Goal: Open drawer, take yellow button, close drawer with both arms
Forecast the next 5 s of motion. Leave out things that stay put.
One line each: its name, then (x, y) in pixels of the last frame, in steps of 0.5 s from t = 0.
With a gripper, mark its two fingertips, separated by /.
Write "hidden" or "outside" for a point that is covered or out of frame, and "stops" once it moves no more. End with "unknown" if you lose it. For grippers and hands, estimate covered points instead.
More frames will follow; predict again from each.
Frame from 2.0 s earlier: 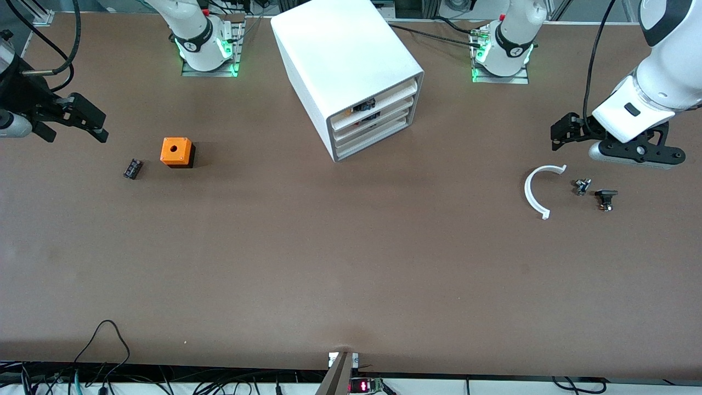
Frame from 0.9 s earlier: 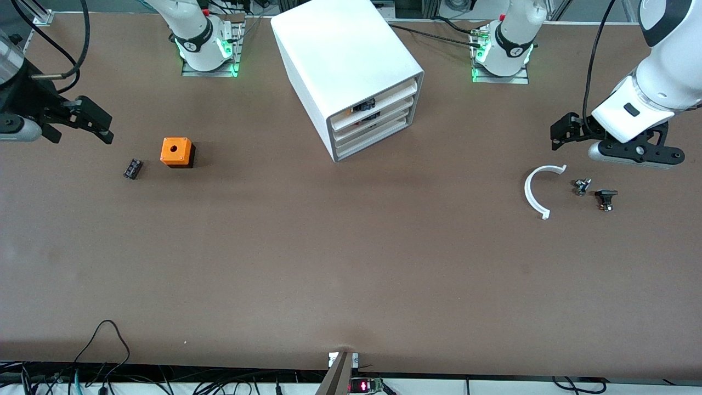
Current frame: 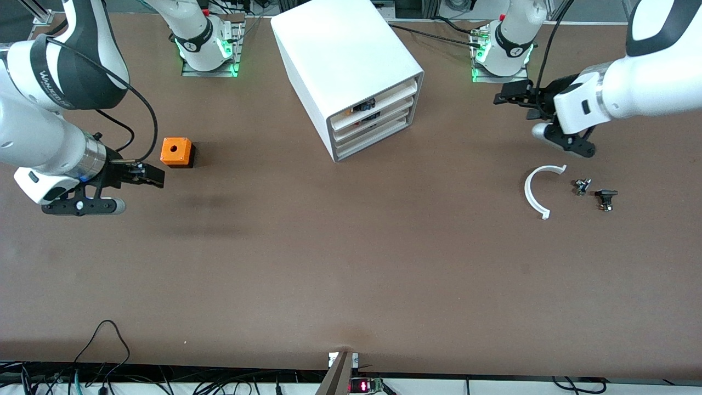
white drawer: (358, 68) (358, 68) (358, 68) (358, 69) (358, 70) (362, 78) (381, 110) (386, 120) (389, 124) stops
yellow button with black body: (360, 105) (360, 105) (360, 105) (360, 106) (361, 106) (364, 109) (385, 143) (390, 154) (395, 157) stops
robot's left gripper: (494, 100)/(524, 115) (444, 112)/(458, 133) (410, 108)/(415, 126) (391, 96)/(393, 111) (388, 97)/(389, 101) (391, 101)/(391, 104) (415, 136)/(416, 139) (418, 149)/(418, 152) (425, 149)/(426, 154) (435, 150)/(439, 164) (462, 150)/(481, 161)
robot's right gripper: (120, 184)/(160, 184) (143, 188)/(183, 188) (164, 184)/(202, 186) (193, 182)/(232, 184) (213, 180)/(251, 187) (243, 175)/(278, 188) (278, 166)/(309, 185) (322, 153)/(349, 175) (348, 140)/(372, 165) (373, 133)/(393, 159) (388, 143)/(406, 169)

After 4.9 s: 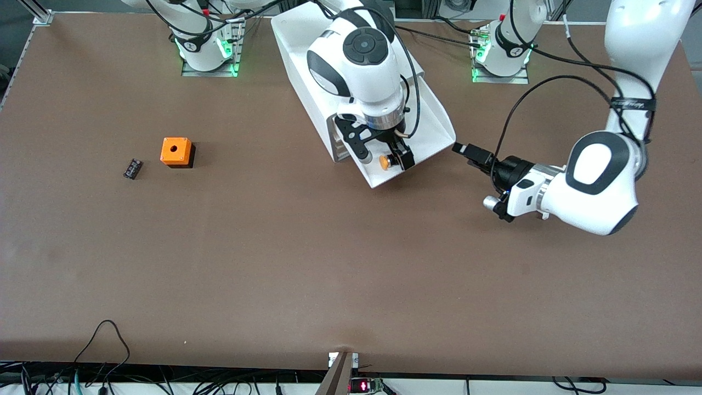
white drawer: (391, 125) (391, 125) (391, 125) (391, 125) (391, 125) (391, 125) (391, 125) (386, 119) (375, 103) (365, 84) (361, 75)
yellow button with black body: (396, 158) (396, 158) (396, 158) (394, 155) (371, 148) (287, 180) (206, 201) (157, 220) (160, 234) (176, 237) (179, 237)
robot's left gripper: (454, 147)/(468, 159) (488, 164)/(518, 175) (501, 195)/(534, 206) (495, 206)/(528, 208) (496, 203)/(529, 205) (468, 205)/(497, 198) (422, 188)/(447, 176) (402, 174)/(426, 160) (386, 158)/(413, 146) (375, 140)/(404, 129) (370, 130)/(399, 120)
robot's right gripper: (387, 141)/(405, 167) (391, 141)/(408, 167) (399, 148)/(407, 160) (399, 145)/(407, 157) (378, 138)/(388, 149) (295, 165)/(309, 174) (208, 184)/(224, 189) (145, 209)/(160, 211) (158, 225)/(172, 227) (170, 229)/(183, 229) (174, 229)/(187, 229)

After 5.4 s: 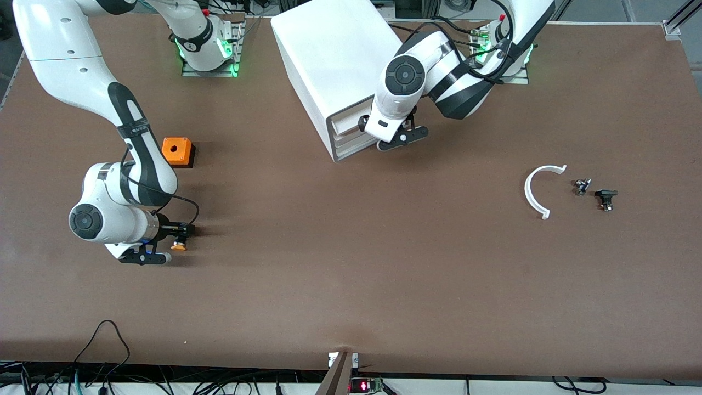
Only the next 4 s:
robot's left gripper: (370, 127)/(398, 117) (367, 122)/(396, 112) (368, 128)/(398, 118) (407, 144)/(443, 141) (478, 159)/(517, 163) (548, 156)/(592, 166) (558, 147)/(604, 155) (562, 142)/(606, 150) (558, 135)/(602, 141)
robot's right gripper: (170, 229)/(190, 230) (154, 230)/(183, 232) (109, 203)/(145, 204) (74, 158)/(116, 159) (52, 141)/(98, 142) (53, 144)/(99, 146) (58, 129)/(103, 131) (67, 129)/(110, 130) (67, 129)/(110, 130)

